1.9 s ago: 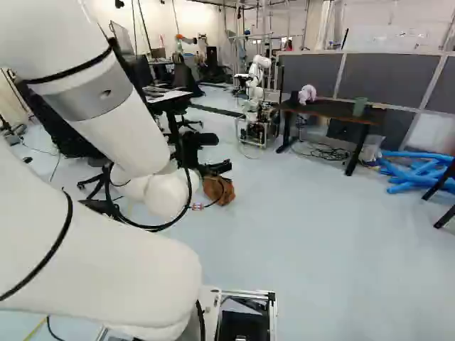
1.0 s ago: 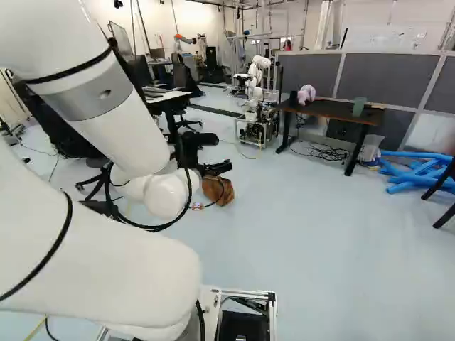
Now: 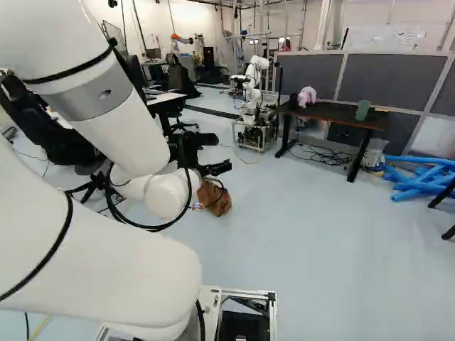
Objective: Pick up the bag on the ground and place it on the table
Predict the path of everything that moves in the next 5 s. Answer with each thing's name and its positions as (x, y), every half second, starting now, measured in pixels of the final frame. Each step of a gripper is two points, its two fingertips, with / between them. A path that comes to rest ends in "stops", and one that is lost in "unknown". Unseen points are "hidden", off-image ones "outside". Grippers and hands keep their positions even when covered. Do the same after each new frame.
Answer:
brown paper bag: (214, 198) (212, 205) (215, 211) (222, 219) (230, 229) (232, 237) stops
black two-finger gripper: (230, 165)/(193, 168) (230, 165)/(193, 168) (230, 165)/(193, 168) (230, 165)/(193, 168) (230, 165)/(193, 168) (231, 163)/(194, 166) (232, 162)/(196, 165) (235, 164)/(198, 167) (238, 167)/(202, 169) (240, 170)/(204, 172) (240, 175)/(206, 177)

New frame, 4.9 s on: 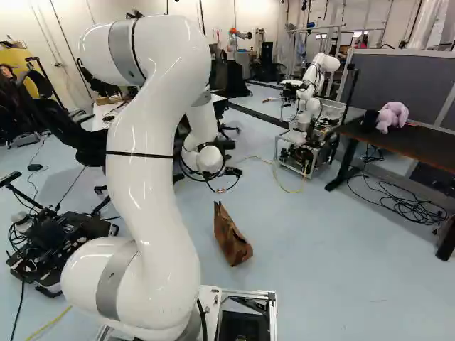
black two-finger gripper: (240, 173)/(206, 176) (239, 180)/(207, 183) (237, 186)/(208, 190) (237, 194)/(209, 199) (236, 197)/(211, 207) (235, 202)/(213, 213) (235, 206)/(213, 217) (235, 211)/(214, 221) (235, 216)/(215, 226) (229, 220)/(220, 225) (226, 221)/(222, 223)

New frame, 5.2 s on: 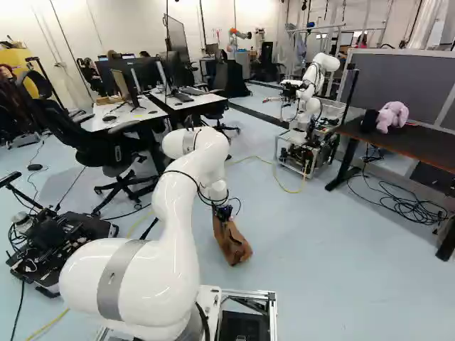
brown paper bag: (230, 237) (228, 235) (228, 233) (225, 232) (223, 233) (220, 237) (218, 238) (216, 240) (214, 241) (213, 237) (212, 233)
black two-finger gripper: (226, 220)/(222, 222) (225, 217)/(220, 219) (223, 213)/(219, 215) (219, 210)/(215, 211) (216, 208)/(212, 210) (213, 209)/(209, 210) (211, 209)/(206, 210) (209, 210)/(204, 211) (207, 210)/(202, 212) (206, 206)/(201, 208) (205, 202)/(200, 204)

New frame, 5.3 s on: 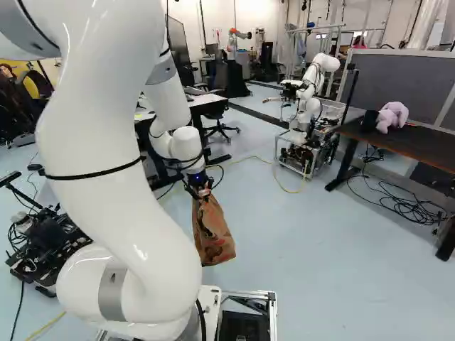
brown paper bag: (212, 231) (211, 226) (209, 222) (208, 217) (206, 213) (204, 207) (201, 200) (197, 192) (200, 183) (204, 174) (202, 169)
black two-finger gripper: (204, 200)/(199, 201) (202, 194)/(197, 195) (201, 188)/(195, 189) (200, 182)/(194, 183) (199, 176)/(193, 177) (197, 168)/(191, 169) (195, 160)/(189, 160) (193, 152)/(186, 151) (194, 142)/(187, 141) (196, 132)/(189, 129) (193, 123)/(184, 120)

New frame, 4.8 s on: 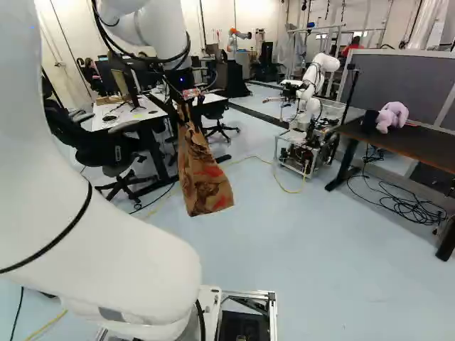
black two-finger gripper: (193, 124)/(185, 122) (193, 121)/(183, 118) (190, 114)/(180, 110) stops

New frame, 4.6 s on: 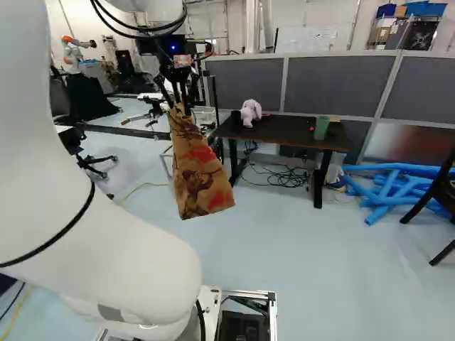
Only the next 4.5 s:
brown paper bag: (199, 166) (199, 166) (199, 166) (198, 166) (198, 166) (198, 166) (199, 166) (199, 166) (200, 163) (203, 158)

